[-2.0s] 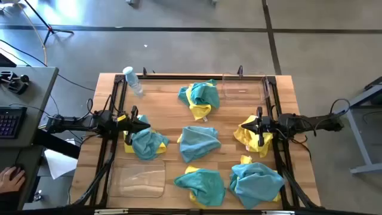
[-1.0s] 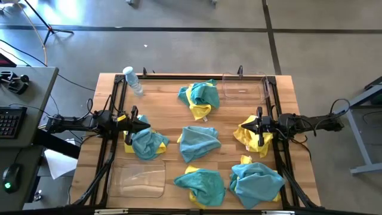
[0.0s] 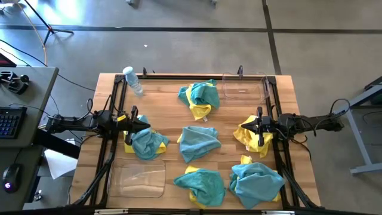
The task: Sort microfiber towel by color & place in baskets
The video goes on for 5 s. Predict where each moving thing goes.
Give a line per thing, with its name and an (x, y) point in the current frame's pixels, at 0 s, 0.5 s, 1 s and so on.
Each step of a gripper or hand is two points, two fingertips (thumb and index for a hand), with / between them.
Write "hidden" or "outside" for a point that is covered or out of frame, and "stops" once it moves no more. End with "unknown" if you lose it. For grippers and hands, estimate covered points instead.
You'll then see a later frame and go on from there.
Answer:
robot's right gripper: (241, 126)/(241, 126) (241, 126)/(241, 126) (241, 126)/(241, 126) (241, 126)/(241, 126) (242, 127)/(242, 127) (248, 108)/(248, 108) (252, 99)/(252, 99) (259, 121)/(260, 118) (260, 136)/(261, 127) (258, 135)/(259, 132) (257, 125)/(257, 125)

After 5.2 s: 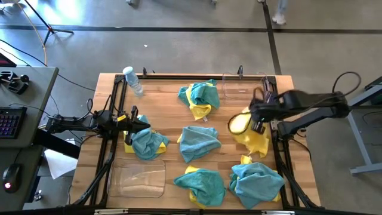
yellow microfiber towel: (249, 128) (249, 79) (246, 75) (243, 84) (243, 88) (243, 91) stops
hand of passer-by on the left: outside outside (290, 26)/(285, 28) (309, 54)/(303, 55) outside outside outside outside outside outside outside
robot's right gripper: (254, 112)/(254, 112) (262, 67)/(262, 67) (257, 57)/(257, 57) (253, 70)/(253, 70) (250, 73)/(250, 73) (242, 88)/(242, 88) (236, 94)/(239, 94) (235, 95)/(240, 94) (241, 84)/(247, 83) (234, 89)/(239, 87) (233, 117)/(234, 116)

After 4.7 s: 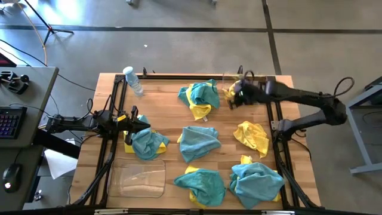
teal microfiber towel: (146, 139) (146, 139) (146, 139) (146, 139) (146, 139) (146, 139) (146, 139) (146, 139) (148, 133) (147, 143) (143, 166)
robot's left gripper: (150, 126)/(150, 126) (149, 122)/(149, 122) (158, 108)/(158, 108) (161, 116)/(161, 116) (147, 122)/(152, 124) (139, 132)/(144, 134) (137, 137)/(142, 138) (138, 134)/(138, 134) (142, 123)/(142, 123) (150, 147)/(150, 147) (139, 174)/(139, 174)
robot's right gripper: (234, 101)/(239, 99) (234, 122)/(234, 122) (237, 126)/(237, 126) (236, 137)/(236, 137) (237, 141)/(237, 141) (238, 143)/(238, 143) (238, 142)/(238, 142) (237, 137)/(237, 137) (238, 137)/(238, 137) stops

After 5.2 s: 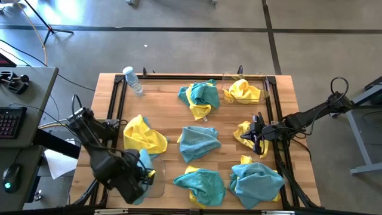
robot's left gripper: (139, 174)/(139, 174) (141, 176)/(141, 176) (143, 185)/(144, 185) (140, 176)/(140, 176) (138, 173)/(138, 173) (140, 174)/(140, 174) (139, 178)/(142, 178) (138, 184)/(144, 185) (131, 180)/(137, 181) (136, 168)/(142, 169) (135, 135)/(140, 138)
robot's right gripper: (241, 137)/(241, 137) (241, 137)/(241, 137) (240, 137)/(240, 137) (240, 137)/(240, 137) (239, 135)/(239, 135) (239, 134)/(239, 134) (239, 134)/(239, 134) (239, 134)/(239, 134) (239, 134)/(239, 134) (239, 133)/(239, 133) (237, 129)/(237, 129)

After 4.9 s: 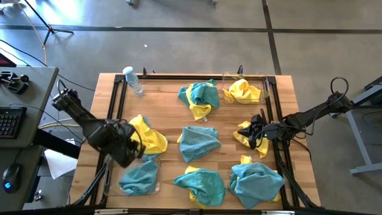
light blue microfiber towel: (198, 143) (198, 143) (198, 143) (198, 143) (198, 143) (198, 143) (199, 142) (214, 139) (226, 135) (218, 135) (215, 135)
robot's left gripper: (132, 142)/(137, 145) (143, 122)/(146, 127) (145, 119)/(147, 123) (145, 118)/(147, 122) (145, 117)/(147, 121) (145, 117)/(147, 121) (148, 116)/(150, 120) (161, 112)/(162, 117) (183, 110)/(185, 116) (209, 115)/(210, 121) (217, 120)/(218, 126)
robot's right gripper: (238, 132)/(238, 132) (236, 121)/(236, 121) (249, 124)/(250, 124) (218, 124)/(221, 121) (201, 134)/(202, 128) (201, 142)/(201, 137) (203, 137)/(203, 137) (228, 127)/(228, 127) (234, 123)/(234, 123) (222, 124)/(222, 124) (217, 124)/(217, 124)

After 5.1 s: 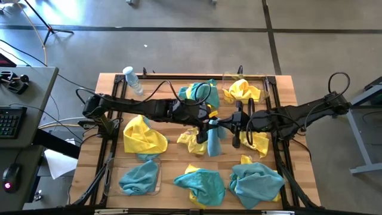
light blue microfiber towel: (215, 136) (212, 133) (208, 131) (183, 133) (156, 150) (147, 162) (143, 171) (141, 175) (140, 176) (139, 177) (138, 179)
robot's left gripper: (217, 118)/(218, 125) (214, 122)/(215, 128) (211, 126)/(211, 126) (187, 125)/(187, 125) (155, 148)/(155, 148) (142, 172)/(142, 172) (138, 171)/(138, 171) (138, 181)/(138, 181) (142, 177)/(142, 177) (142, 175)/(143, 176) (139, 178)/(144, 179)
robot's right gripper: (217, 123)/(217, 123) (217, 119)/(217, 119) (220, 122)/(220, 122) (230, 128)/(233, 123) (236, 135)/(238, 132) (238, 136)/(239, 132) (237, 135)/(239, 132) (237, 135)/(239, 132) stops

